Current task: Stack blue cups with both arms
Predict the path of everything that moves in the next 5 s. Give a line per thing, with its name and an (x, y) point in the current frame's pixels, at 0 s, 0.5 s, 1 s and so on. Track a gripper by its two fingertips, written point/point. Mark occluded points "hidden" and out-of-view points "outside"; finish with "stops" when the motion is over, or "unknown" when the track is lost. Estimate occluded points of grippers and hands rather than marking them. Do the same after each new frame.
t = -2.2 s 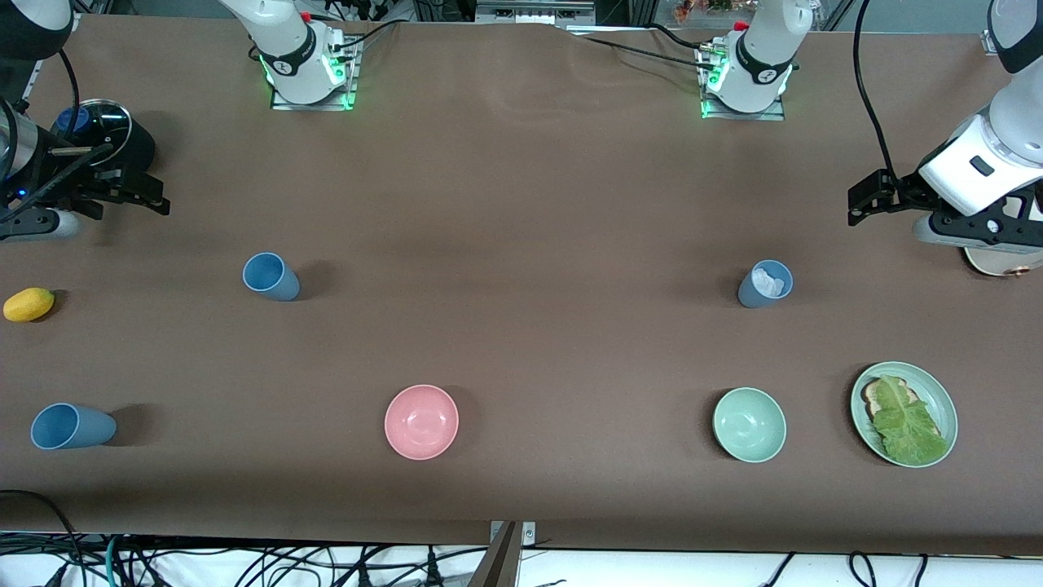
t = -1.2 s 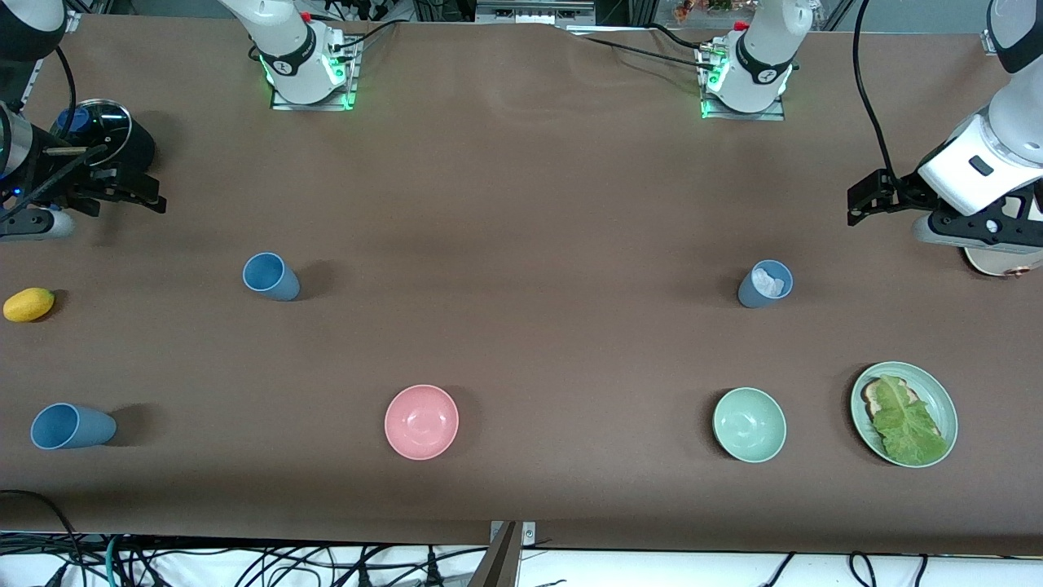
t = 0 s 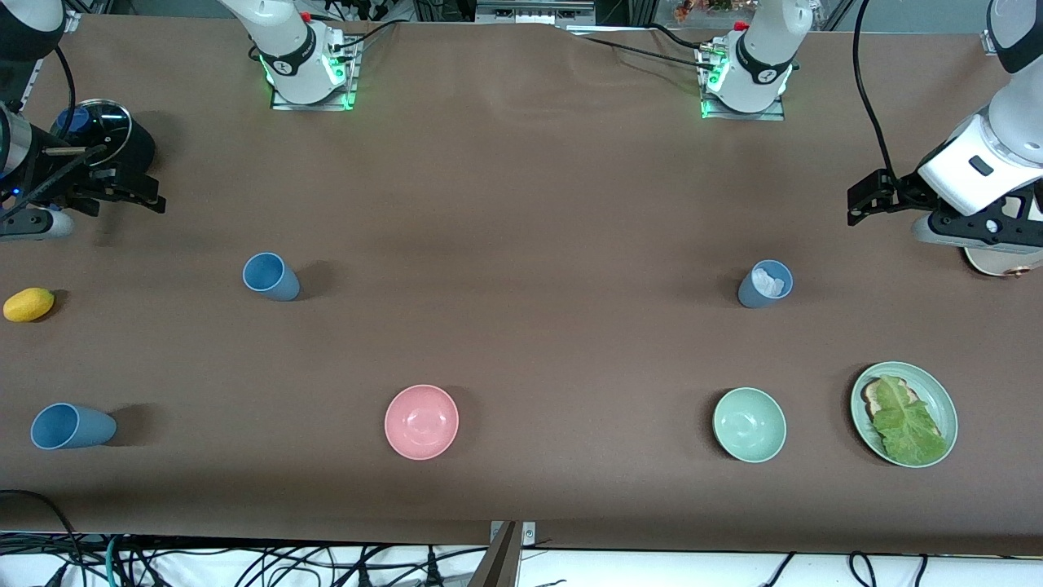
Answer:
blue cup with pale interior: (764, 284) (764, 284) (764, 284) (764, 284) (764, 284) (764, 284) (764, 284) (764, 284) (768, 286) (707, 282) (623, 276)
robot's left gripper: (852, 218)/(916, 227) (852, 218)/(916, 227) (852, 218)/(916, 227) (853, 218)/(917, 227) (853, 219)/(917, 227) (835, 246)/(891, 252) (799, 270)/(848, 277) (773, 278)/(811, 287) (786, 284)/(790, 285) (744, 277)/(746, 278) (617, 251)/(619, 251)
robot's right gripper: (100, 211)/(161, 208) (100, 211)/(161, 208) (100, 211)/(161, 208) (100, 211)/(161, 208) (100, 211)/(161, 208) (104, 213)/(164, 210) (141, 241)/(195, 239) (192, 283)/(238, 282) (213, 278)/(257, 278) (226, 277)/(262, 278) (248, 278)/(250, 278)

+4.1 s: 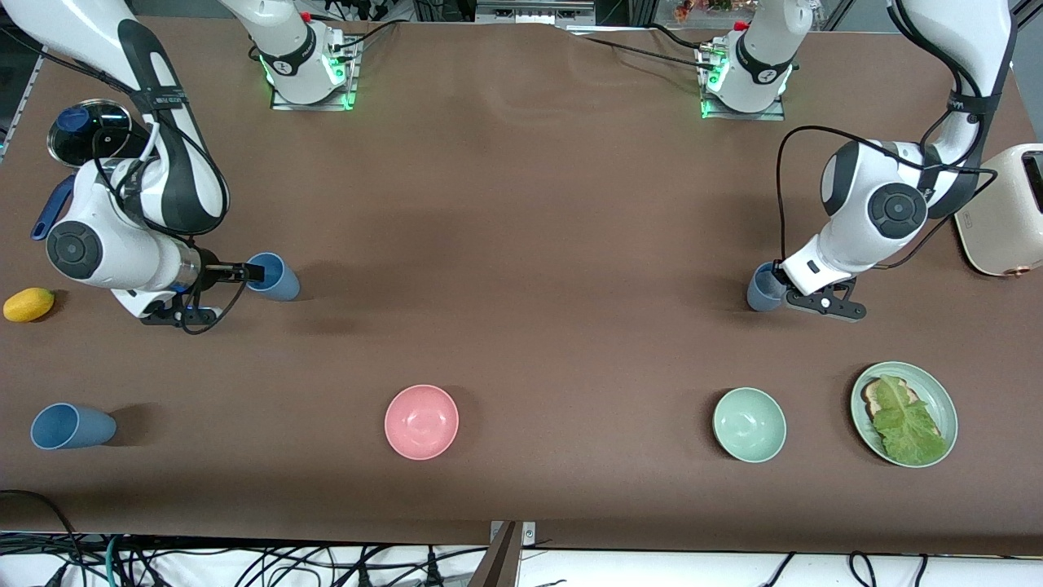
blue cup: (271, 277) (271, 278) (272, 278) (288, 276) (354, 263) (439, 255) (526, 256) (535, 259) stops
blue cup with pale interior: (769, 287) (685, 280) (601, 274) (538, 270) stops
robot's left gripper: (788, 286)/(791, 287) (716, 271)/(718, 271) (592, 252)/(594, 252) (558, 265)/(562, 265) (569, 263)/(605, 263) (660, 254)/(713, 260) (764, 214)/(826, 222) (821, 204)/(883, 212) (834, 197)/(895, 204) stops
robot's right gripper: (215, 278)/(259, 278) (233, 277)/(260, 278) (247, 278)/(249, 279) (256, 277)/(258, 277) (306, 266)/(309, 266) (427, 240)/(430, 241) (507, 245)/(510, 246) (519, 245)/(521, 247) (521, 252)/(523, 253) stops

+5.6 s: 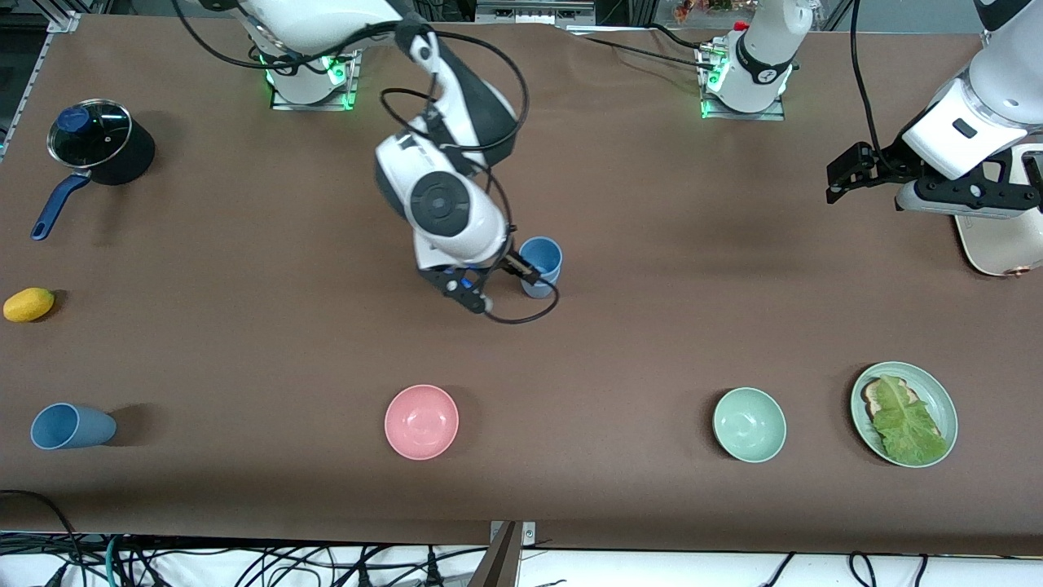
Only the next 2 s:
robot's right gripper: (486, 247)/(524, 273) (349, 259)/(398, 279) (248, 276)/(301, 285) (191, 253)/(246, 257) (107, 197)/(171, 204)

